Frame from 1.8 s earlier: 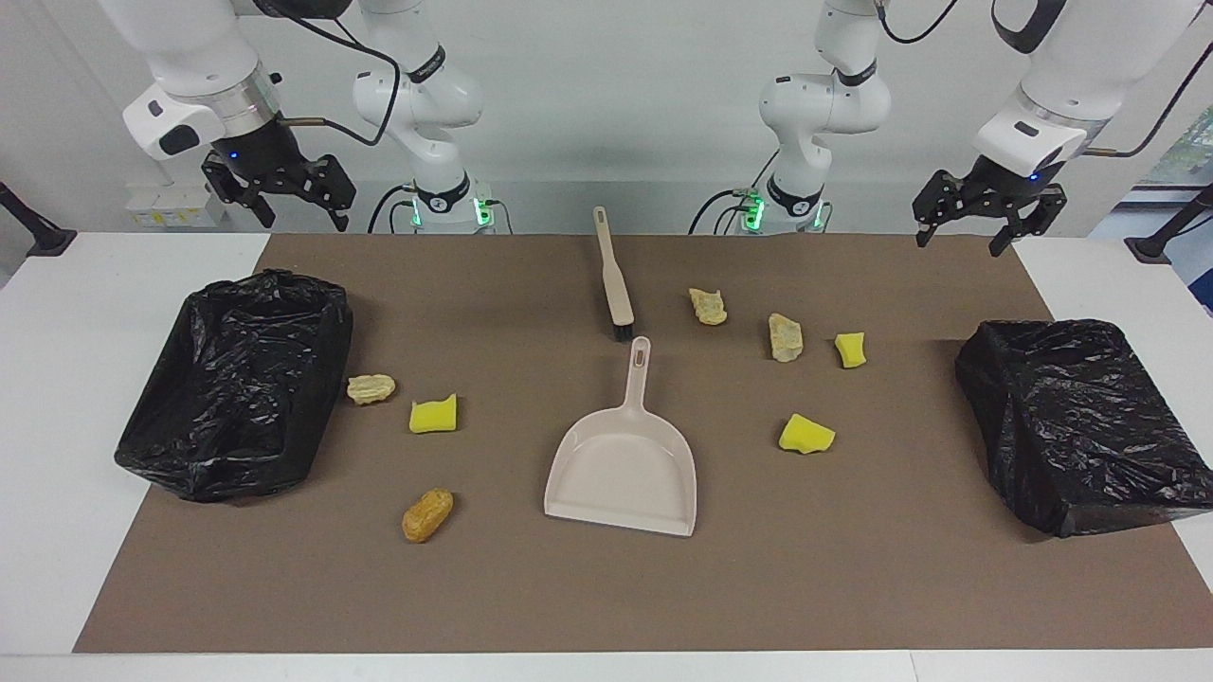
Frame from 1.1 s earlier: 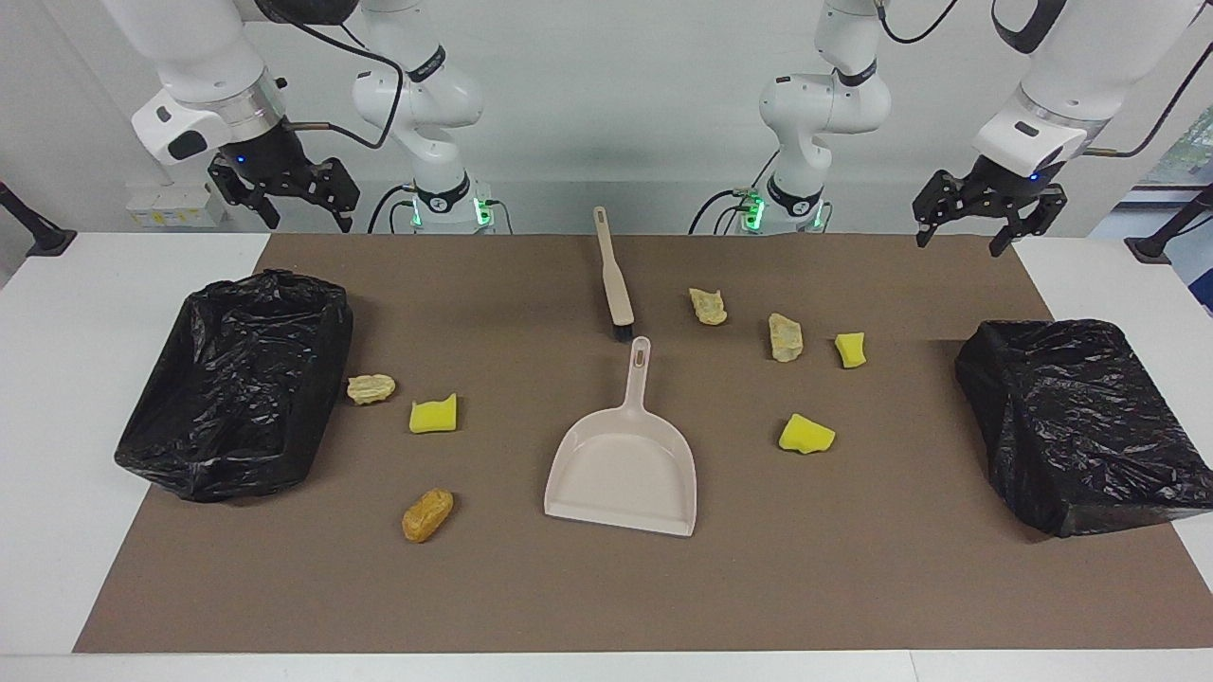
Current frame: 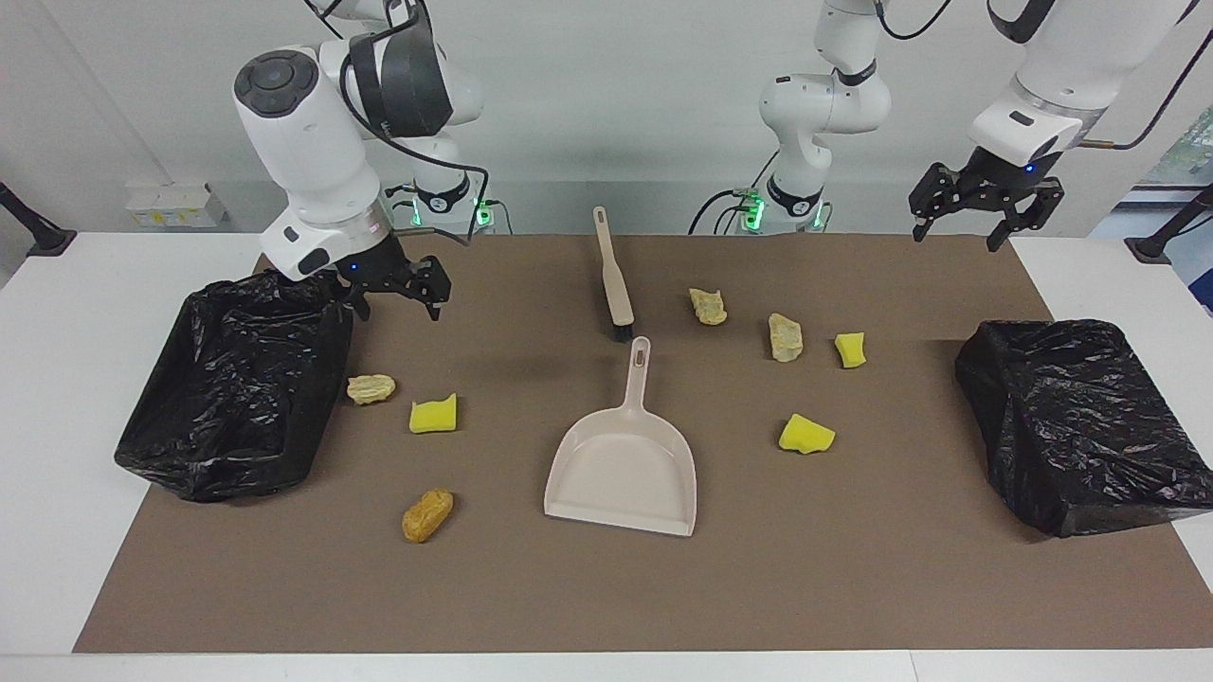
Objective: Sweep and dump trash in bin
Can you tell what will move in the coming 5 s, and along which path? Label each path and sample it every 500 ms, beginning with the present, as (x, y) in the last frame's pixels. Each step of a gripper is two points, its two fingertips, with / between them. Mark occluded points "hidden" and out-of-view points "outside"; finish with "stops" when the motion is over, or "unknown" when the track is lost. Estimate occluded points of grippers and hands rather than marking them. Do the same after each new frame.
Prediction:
beige hand brush: (614, 277) (614, 277) (614, 277) (614, 277) (614, 277) (614, 277) (615, 277) (626, 281) (647, 283) (699, 300) (760, 325)
pale croissant piece: (707, 307) (707, 307) (707, 307) (707, 307) (707, 307) (707, 307) (707, 307) (707, 307) (707, 307) (734, 323) (780, 353)
robot's left gripper: (923, 235)/(992, 244) (931, 206)/(1002, 215) (890, 209)/(957, 215) (693, 217)/(748, 225) (592, 233)/(638, 232) (584, 247)/(611, 244) (588, 249)/(615, 246) (607, 255)/(619, 254) (666, 246)/(679, 245) (726, 266)/(738, 268) (786, 296)/(800, 299)
robot's right gripper: (369, 317)/(433, 317) (365, 324)/(429, 325) (364, 324)/(428, 325) (366, 324)/(429, 325) (372, 325)/(434, 325) (420, 344)/(480, 341) (489, 347)/(547, 347) (547, 355)/(603, 359) (590, 368)/(643, 373) (610, 367)/(660, 371) (620, 372)/(638, 374)

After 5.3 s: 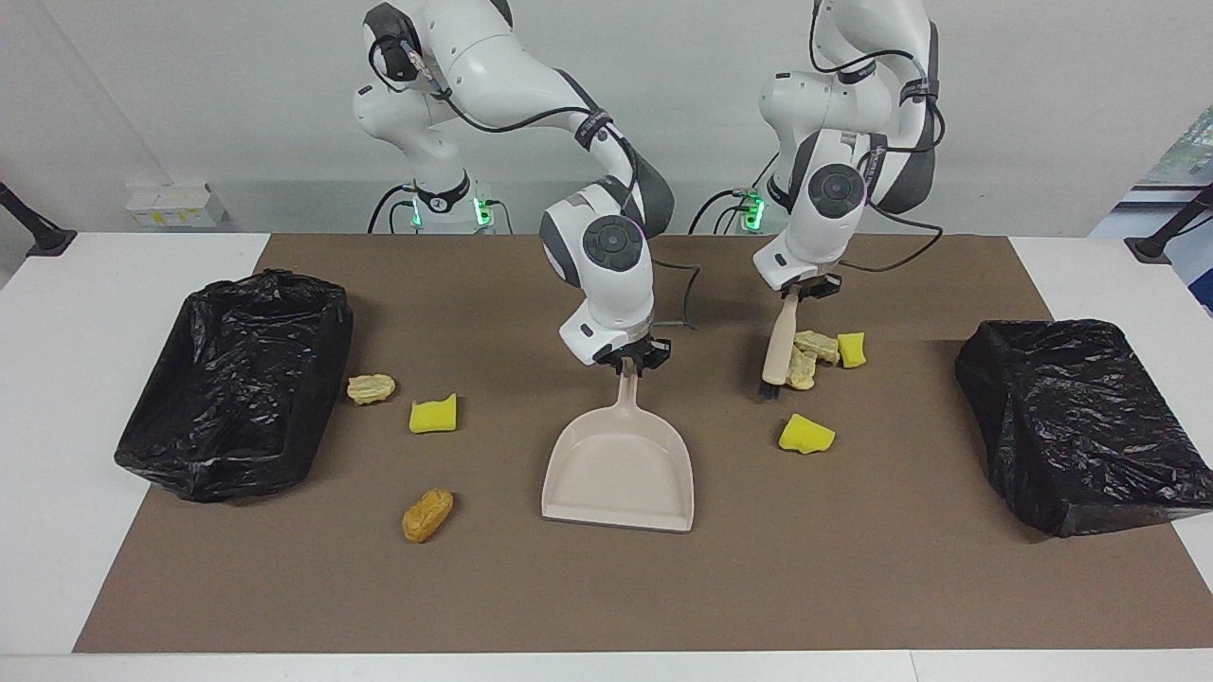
beige hand brush: (781, 335) (897, 308) (890, 311) (854, 322) (791, 341) (742, 346) (701, 339) (714, 350) (804, 381) (856, 409) (816, 405)
beige dustpan: (620, 455) (625, 456) (611, 437) (602, 398) (601, 379) (610, 381) (610, 383) stops
pale croissant piece: (800, 368) (794, 368) (794, 368) (786, 371) (757, 390) (739, 421) (716, 428) (716, 428) (716, 428) (716, 428) (692, 426)
pale bread chunk: (817, 347) (815, 347) (815, 347) (798, 347) (745, 349) (711, 349) (673, 347) (635, 356) (644, 365) stops
small yellow sponge piece: (851, 349) (851, 349) (851, 349) (830, 352) (776, 364) (725, 375) (682, 383) (643, 390) stops
yellow sponge piece: (806, 434) (806, 434) (806, 434) (806, 434) (806, 434) (806, 434) (806, 434) (806, 434) (806, 434) (806, 434) (765, 428)
robot's left gripper: (811, 281)/(825, 283) (872, 272)/(884, 268) (851, 282)/(862, 277) (806, 297)/(817, 292) (755, 311)/(767, 308) (702, 312)/(715, 311) (646, 293)/(659, 294) (691, 310)/(704, 310) (815, 351)/(829, 350) (854, 368)/(869, 370) (778, 359)/(792, 362)
robot's right gripper: (615, 371)/(632, 372) (569, 375)/(585, 368) (518, 396)/(526, 381) (516, 385)/(516, 368) (524, 388)/(522, 372) (530, 385)/(530, 369) (529, 386)/(529, 370) (529, 386)/(529, 370) (535, 386)/(537, 371) stops

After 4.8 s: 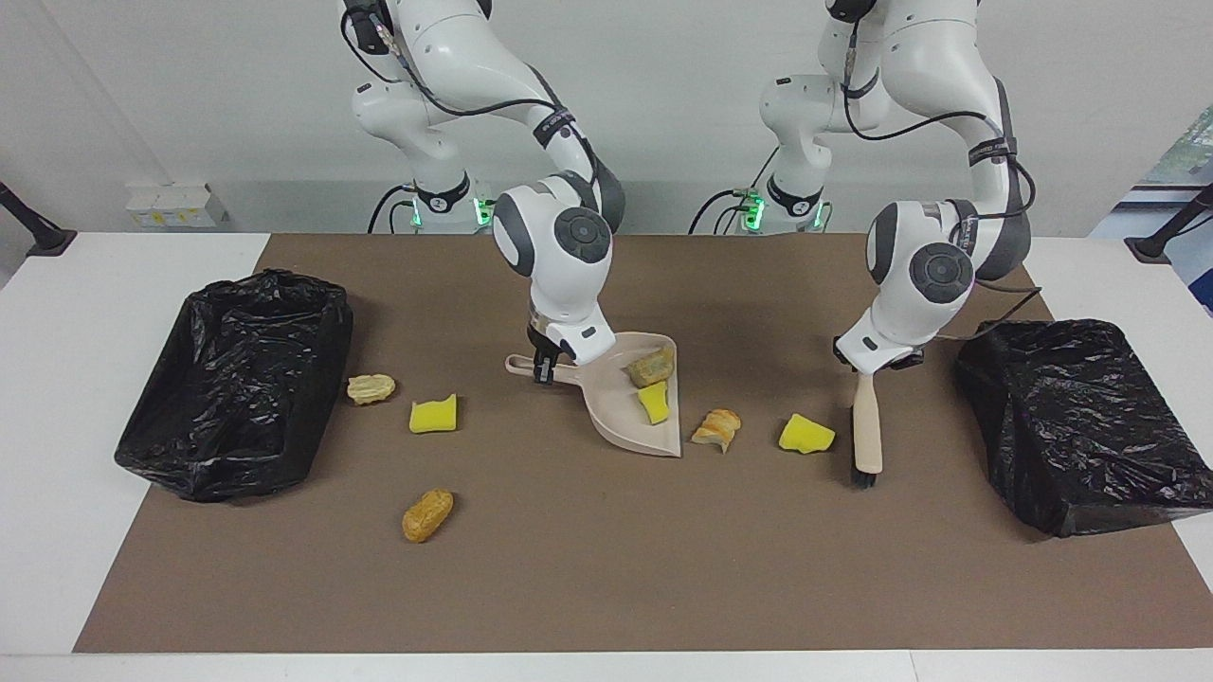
beige hand brush: (866, 415) (766, 395) (668, 364) (683, 342) (694, 326) (673, 294) (651, 258) (643, 245) stops
beige dustpan: (618, 388) (617, 390) (614, 390) (609, 390) (588, 393) (536, 389) (420, 384) (291, 366) (225, 349) (194, 342) (168, 333)
pale croissant piece: (716, 428) (667, 423) (611, 410) (604, 411) (584, 414) (532, 411) (415, 409) (282, 391) (226, 380) (219, 384) (240, 396)
pale bread chunk: (650, 368) (651, 366) (638, 362) (632, 362) (612, 363) (563, 356) (456, 350) (332, 333) (274, 324) (258, 332) (253, 341)
small yellow sponge piece: (654, 402) (637, 396) (608, 382) (600, 381) (579, 384) (528, 380) (413, 374) (284, 354) (224, 345) (207, 351) (221, 369)
yellow sponge piece: (806, 434) (724, 422) (639, 399) (636, 396) (616, 399) (567, 395) (453, 391) (322, 372) (269, 365) (265, 378) (275, 383)
robot's left gripper: (827, 366)/(841, 368) (728, 346)/(741, 348) (659, 318)/(672, 319) (664, 298)/(678, 296) (665, 278)/(678, 274) (642, 238)/(654, 237) (624, 210)/(636, 209) (626, 214)/(637, 213) (623, 229)/(656, 227) (684, 263)/(732, 262) (765, 270)/(820, 272)
robot's right gripper: (539, 381)/(541, 366) (538, 380)/(541, 365) (536, 380)/(540, 365) (528, 383)/(531, 367) (496, 389)/(499, 372) (408, 386)/(411, 368) (272, 382)/(279, 364) (140, 348)/(150, 331) (52, 313)/(64, 296) (48, 304)/(60, 286) (23, 281)/(37, 263)

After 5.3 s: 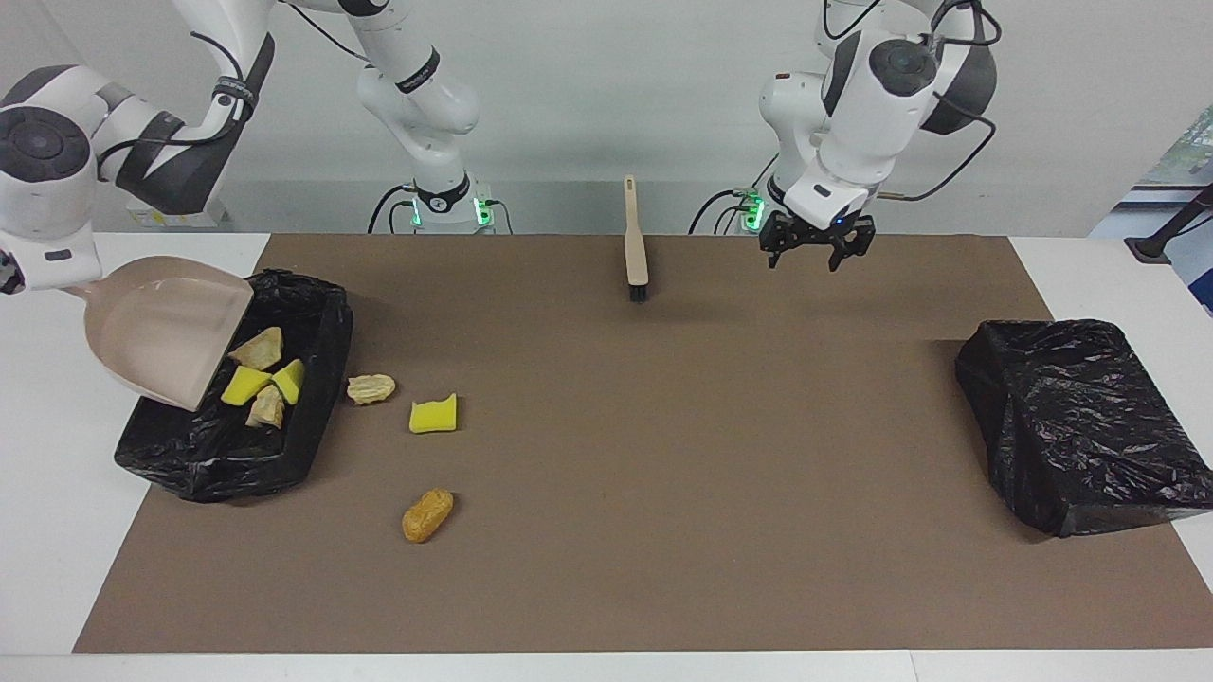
beige dustpan: (157, 326) (254, 337) (389, 388) (476, 413) (530, 426) (630, 433) (646, 428) stops
robot's left gripper: (817, 239)/(877, 244) (881, 209)/(948, 215) (887, 221)/(956, 228) (886, 218)/(955, 225) (876, 216)/(943, 224) (871, 213)/(938, 220) (869, 214)/(935, 221) (856, 220)/(921, 228) (754, 283)/(814, 293) (649, 343)/(701, 350) (626, 348)/(677, 354)
robot's right gripper: (51, 281)/(65, 263) (147, 313)/(160, 295) (297, 334)/(313, 319) (432, 341)/(449, 332) (536, 360)/(554, 357) (620, 354)/(637, 353) (631, 349)/(650, 349) (612, 320)/(661, 320) (622, 265)/(668, 261) (611, 233)/(654, 232) (612, 207)/(654, 206)

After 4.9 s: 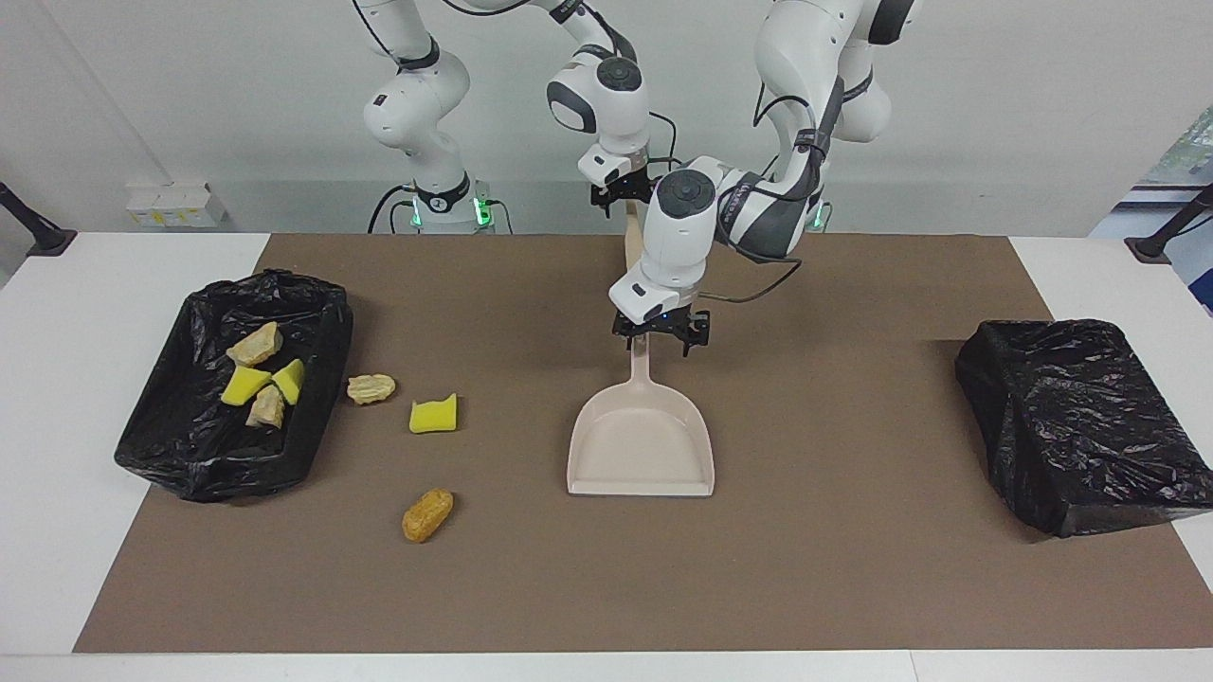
beige hand brush: (635, 241) (635, 241) (630, 241) (624, 242) (557, 254) (480, 296) (362, 356) (369, 375) (448, 375) (364, 370) (346, 380)
beige dustpan: (641, 426) (641, 426) (637, 428) (652, 428) (685, 398) (696, 392) (705, 379) (709, 371) (707, 357) stops
yellow sponge piece: (434, 415) (434, 415) (434, 415) (434, 415) (434, 415) (434, 415) (434, 415) (434, 415) (480, 415) stops
robot's left gripper: (629, 348)/(680, 354) (621, 352)/(667, 357) (636, 358)/(653, 360) (700, 341)/(716, 348) (746, 327)/(759, 339) (756, 329)/(767, 342) (777, 338)/(785, 353) (780, 333)/(787, 348) (775, 324)/(780, 338) stops
robot's right gripper: (612, 211)/(654, 211) (608, 208)/(646, 208) (615, 213)/(635, 214) (609, 217)/(621, 218) (533, 229)/(546, 233) (435, 279)/(449, 282) (367, 309)/(382, 312) (382, 334)/(397, 337) (455, 323)/(469, 325) (372, 315)/(388, 318) (347, 332)/(361, 335)

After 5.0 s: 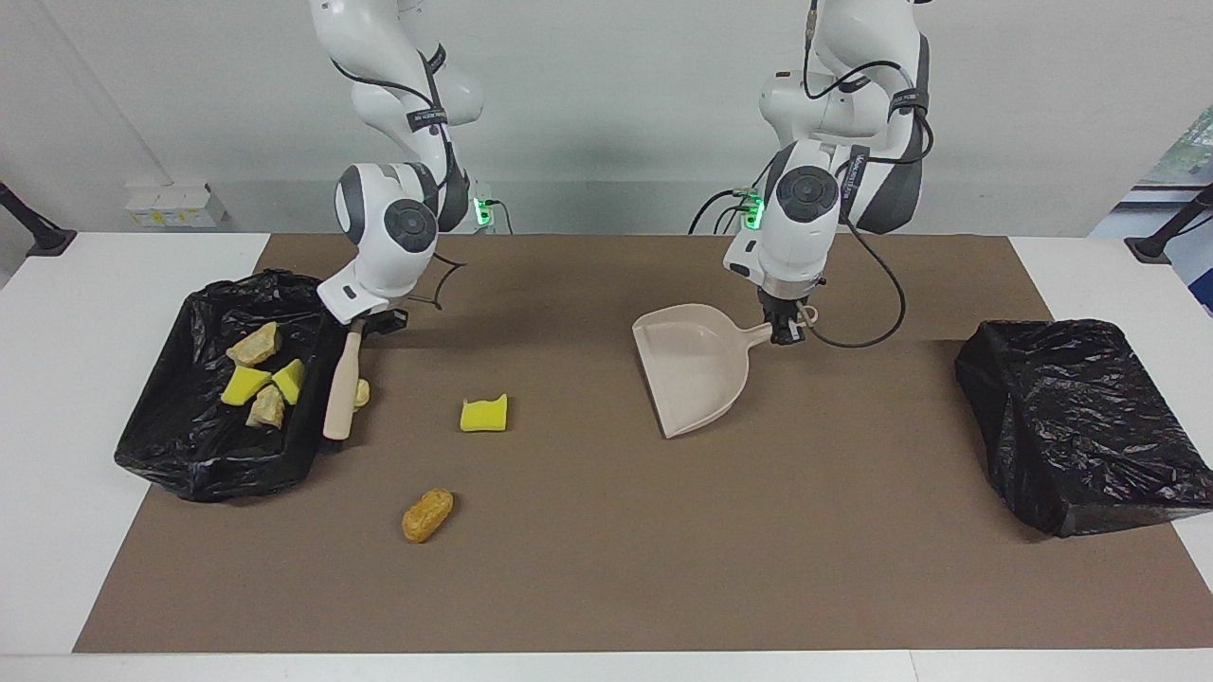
beige hand brush: (345, 381) (399, 383) (501, 374) (466, 390) (399, 426) (387, 475) (467, 453) (565, 408) (605, 391) (557, 373) (550, 349)
beige dustpan: (703, 362) (703, 362) (703, 364) (699, 371) (681, 382) (670, 392) (659, 389) (654, 386) (654, 386) (678, 385) (768, 379)
pale oval pastry: (351, 394) (404, 398) (520, 392) (531, 391) (533, 390) (533, 390) (533, 390) (577, 371) (614, 363) (642, 354) (726, 343)
yellow sponge piece: (483, 415) (483, 415) (548, 428) (553, 428) (553, 428) (553, 428) (556, 425) (601, 403) (645, 385) (675, 383) (762, 376)
golden-brown bread roll: (428, 513) (428, 513) (428, 513) (428, 513) (428, 513) (428, 513) (506, 480) (606, 437) (650, 424) (674, 422) (761, 416)
robot's left gripper: (770, 327)/(777, 341) (770, 327)/(777, 341) (769, 326)/(776, 340) (762, 330)/(770, 344) (733, 345)/(742, 358) (723, 347)/(733, 360) (717, 343)/(725, 355) (717, 342)/(726, 355) (719, 343)/(727, 355) (741, 349)/(748, 363) (834, 347)/(841, 361)
robot's right gripper: (348, 333)/(362, 336) (406, 338)/(421, 340) (492, 330)/(506, 329) (430, 349)/(445, 347) (346, 413)/(363, 410) (393, 429)/(409, 427) (475, 397)/(490, 394) (550, 363)/(564, 360) (596, 343)/(608, 339) (545, 326)/(559, 322) (526, 300)/(540, 298)

